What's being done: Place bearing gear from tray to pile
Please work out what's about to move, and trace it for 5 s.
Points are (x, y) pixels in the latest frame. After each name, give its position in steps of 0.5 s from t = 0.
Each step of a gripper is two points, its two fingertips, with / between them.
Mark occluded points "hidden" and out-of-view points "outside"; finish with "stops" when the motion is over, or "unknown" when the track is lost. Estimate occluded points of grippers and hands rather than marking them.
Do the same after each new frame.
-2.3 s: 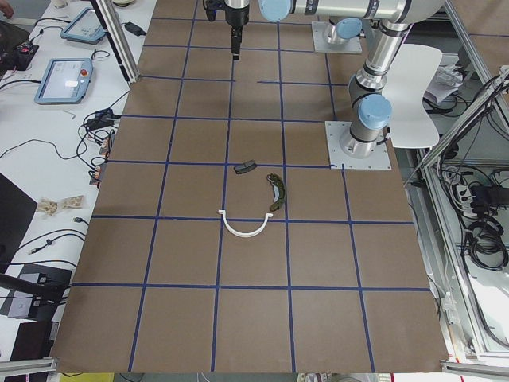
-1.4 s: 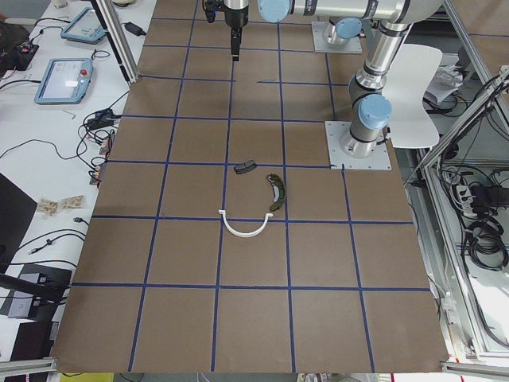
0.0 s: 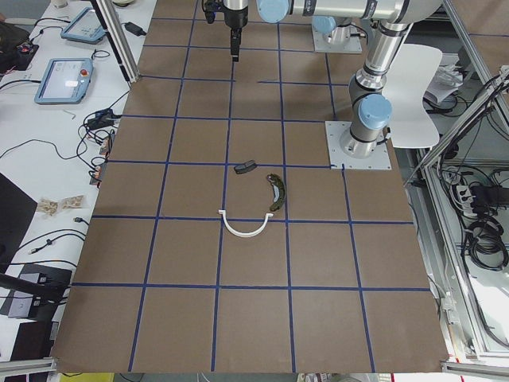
robot's right gripper: outside outside outside outside outside outside outside outside outside (230, 27)/(230, 25) (233, 61)/(234, 58)

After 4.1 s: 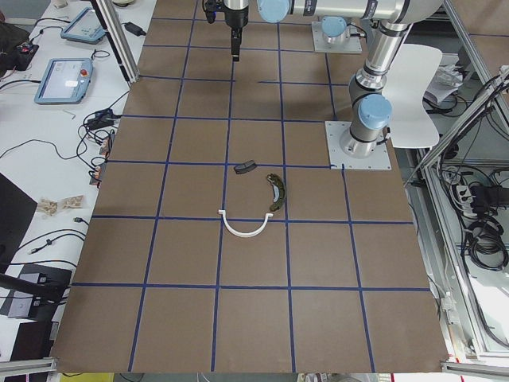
robot's left gripper: (236, 61)/(238, 45) (236, 61)/(238, 45) (236, 61)/(238, 45) (236, 62)/(238, 45) (235, 65)/(236, 48) (230, 65)/(231, 50) (232, 66)/(232, 53) (237, 77)/(235, 64) (237, 84)/(236, 72) (237, 86)/(236, 77) (238, 82)/(238, 78)
robot's right gripper: outside (230, 36)/(230, 34) (234, 65)/(235, 62) (238, 79)/(239, 75) (233, 73)/(234, 64) (229, 31)/(227, 21) outside outside outside outside outside

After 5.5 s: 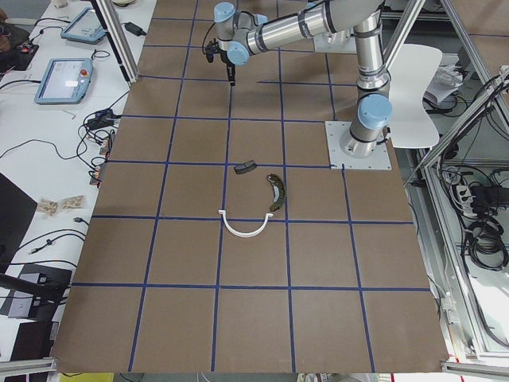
small black bearing gear: (232, 82) (226, 109) (234, 151) (242, 184) (244, 187) (246, 189) stops
robot's left gripper: (233, 85)/(233, 82) (227, 117)/(228, 113) (232, 163)/(232, 159) (246, 189)/(247, 184) (240, 190)/(242, 178) (229, 169)/(234, 151) (227, 150)/(230, 133) (227, 131)/(228, 114) (226, 102)/(226, 87) (235, 85)/(234, 71) (238, 86)/(237, 74)
robot's right gripper: outside outside outside outside (238, 21)/(238, 19) (232, 61)/(233, 59) (235, 80)/(236, 77) (222, 64)/(226, 55) (226, 13)/(229, 3) outside outside

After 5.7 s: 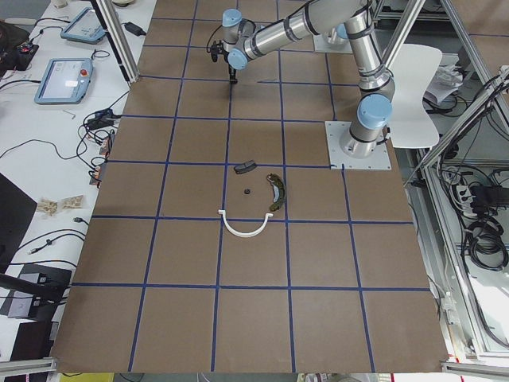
small black bearing gear: (235, 81) (232, 83) (234, 120) (239, 148) (244, 173) (246, 182) stops
robot's left gripper: (233, 83)/(233, 80) (229, 85)/(229, 82) (230, 120)/(230, 117) (239, 166)/(240, 163) (241, 183)/(242, 179) (242, 185)/(244, 179) (236, 181)/(241, 166) (226, 119)/(229, 103) (235, 63)/(237, 49) (236, 62)/(238, 45) (238, 62)/(239, 45)

